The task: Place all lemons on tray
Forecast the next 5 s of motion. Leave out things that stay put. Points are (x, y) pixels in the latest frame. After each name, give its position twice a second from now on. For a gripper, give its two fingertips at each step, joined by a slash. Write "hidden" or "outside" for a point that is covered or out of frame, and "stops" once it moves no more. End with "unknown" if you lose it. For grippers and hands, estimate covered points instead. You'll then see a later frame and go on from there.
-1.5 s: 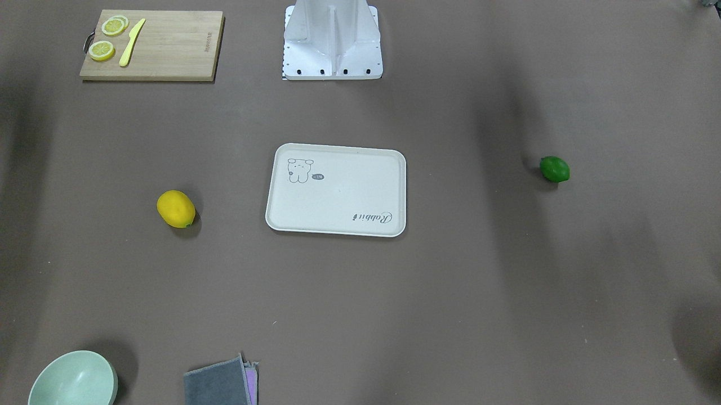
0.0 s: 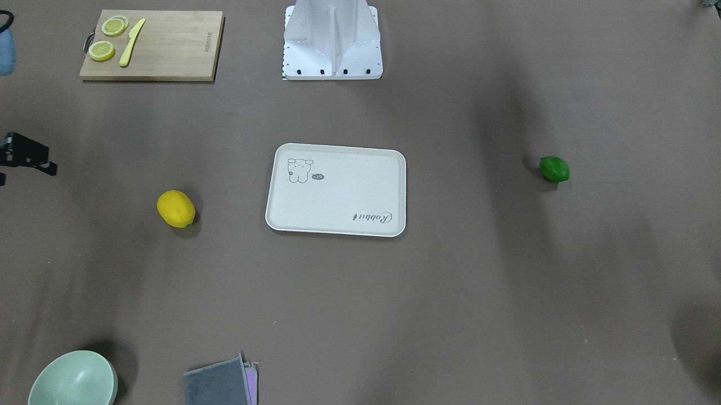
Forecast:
yellow lemon: (176, 209) (176, 209) (176, 209) (176, 209) (177, 209) (182, 210) (194, 213) (219, 210) (258, 203) (295, 197) (294, 196)
robot's left gripper: outside outside (689, 170)/(650, 177) (620, 172)/(582, 180) (610, 163)/(576, 176) (601, 163)/(573, 177) (592, 169)/(564, 185) (587, 168)/(560, 184) (580, 165)/(553, 181) (574, 164)/(548, 179) (558, 163)/(542, 172)
robot's right gripper: (52, 172)/(5, 181) (141, 190)/(98, 209) (179, 196)/(141, 220) (185, 202)/(150, 227) (192, 201)/(158, 226) (192, 201)/(160, 225) (196, 206)/(173, 224) (254, 198)/(231, 220) (296, 180)/(277, 202) (301, 179)/(280, 203) (282, 191)/(251, 223)

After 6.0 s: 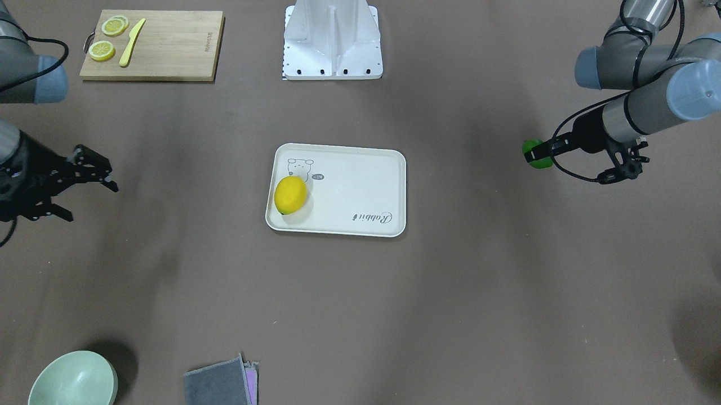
green lime: (539, 154) (499, 156) (456, 157) (392, 155) (373, 164) (368, 176) (360, 180) (352, 183) (347, 185) (362, 182) (379, 179)
robot's left gripper: (543, 154)/(526, 158) (510, 153)/(490, 153) (464, 163)/(443, 154) (396, 162)/(377, 150) (378, 176)/(360, 164) (376, 186)/(358, 174) (381, 187)/(350, 167) (428, 163)/(388, 147) (598, 149)/(545, 146) outside/(694, 132) outside
robot's right gripper: (116, 190)/(75, 217) (20, 192)/outside outside outside outside outside outside outside outside outside outside

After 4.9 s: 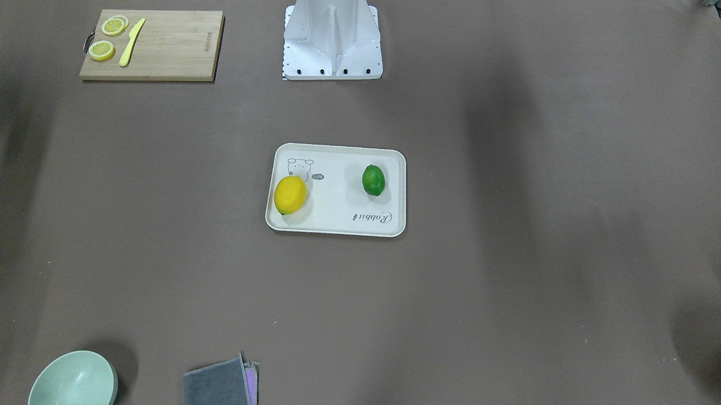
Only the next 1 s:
green lime: (373, 180) (394, 178) (394, 178)

